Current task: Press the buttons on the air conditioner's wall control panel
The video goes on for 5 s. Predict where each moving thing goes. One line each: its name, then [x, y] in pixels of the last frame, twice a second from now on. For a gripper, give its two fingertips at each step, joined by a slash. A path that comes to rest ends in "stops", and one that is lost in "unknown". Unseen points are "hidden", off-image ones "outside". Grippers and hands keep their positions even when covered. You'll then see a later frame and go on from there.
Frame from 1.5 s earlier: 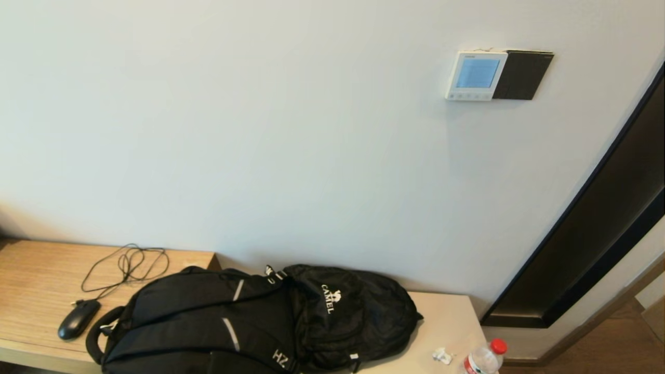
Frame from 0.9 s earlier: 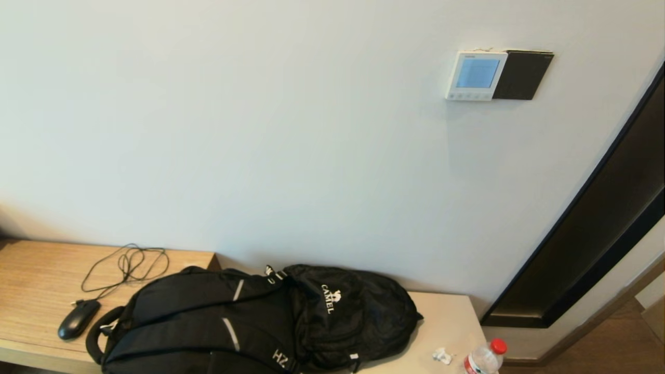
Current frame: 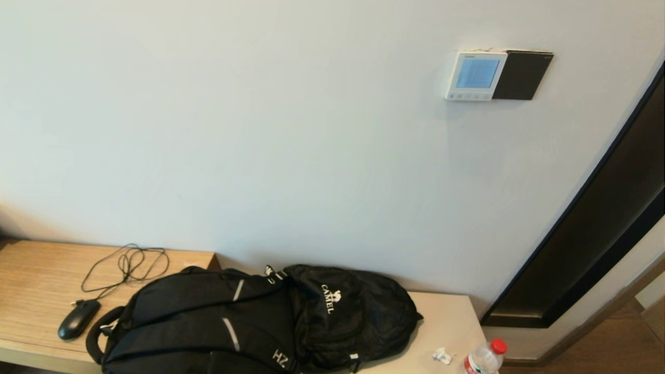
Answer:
robot's right gripper: outside outside outside [633, 109]/[635, 109] [584, 99]/[586, 99] [537, 92]/[539, 92] [511, 91]/[513, 91] [487, 94]/[488, 94] stops

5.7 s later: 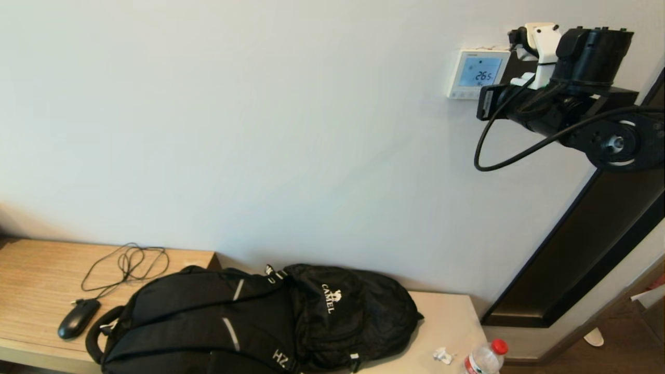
robot's right gripper: [481, 88]/[483, 88] [481, 88]/[482, 88] [472, 97]/[474, 97] [476, 97]/[478, 96] [474, 96]/[476, 95] [471, 97]/[473, 97] [471, 95]/[473, 95] [473, 94]/[475, 93] [471, 99]/[472, 98] [474, 95]/[475, 95] [487, 87]/[489, 87]

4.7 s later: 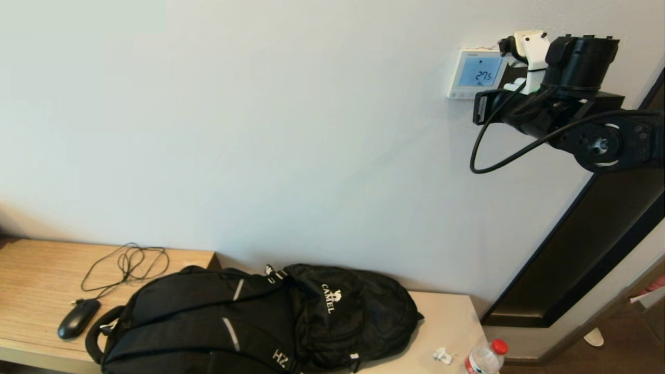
robot's right gripper: [477, 92]/[479, 92] [493, 90]/[495, 89] [529, 108]/[531, 108] [562, 129]/[565, 129] [607, 173]/[609, 173] [626, 236]/[628, 235] outside outside [651, 365]/[653, 365] outside outside

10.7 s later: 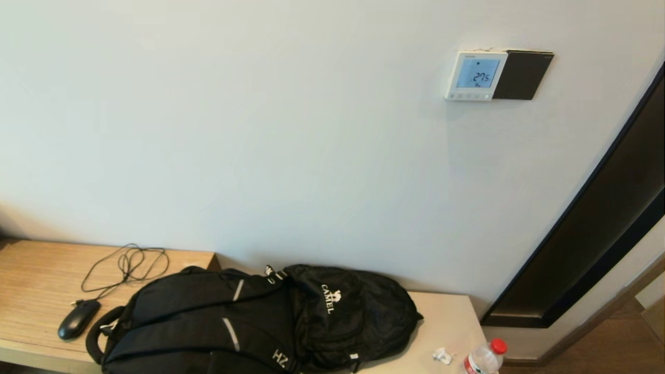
robot's right gripper: outside outside outside outside [579, 63]/[582, 62] [505, 77]/[506, 77] [482, 90]/[484, 90] stops

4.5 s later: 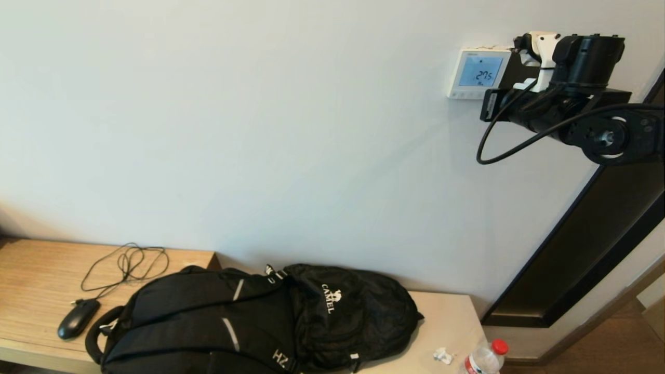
robot's right gripper: [483, 94]/[485, 94] [482, 95]/[484, 95] [487, 87]/[488, 87] [534, 75]/[536, 75] [650, 154]/[652, 154] outside outside outside outside stops

